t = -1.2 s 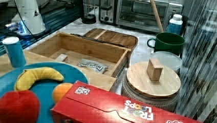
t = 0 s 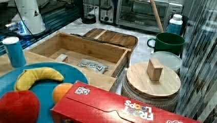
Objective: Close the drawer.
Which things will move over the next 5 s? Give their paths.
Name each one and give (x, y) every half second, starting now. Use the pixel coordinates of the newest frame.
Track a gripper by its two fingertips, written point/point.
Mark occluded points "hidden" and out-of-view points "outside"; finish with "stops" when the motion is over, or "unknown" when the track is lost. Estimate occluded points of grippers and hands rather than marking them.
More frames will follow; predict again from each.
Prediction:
wooden drawer with black handle: (79, 57) (79, 57) (79, 57) (79, 57) (79, 57) (79, 58) (76, 60) (71, 64) (62, 71) (54, 79) (48, 84)
black robot gripper: outside (106, 15)/(107, 14) (108, 21)/(109, 20) (109, 29)/(111, 27) (108, 35)/(110, 34) (103, 40)/(104, 38) (98, 45)/(99, 43) (93, 49)/(95, 47) (87, 56)/(89, 54) (80, 63)/(82, 61) (77, 67)/(79, 65)

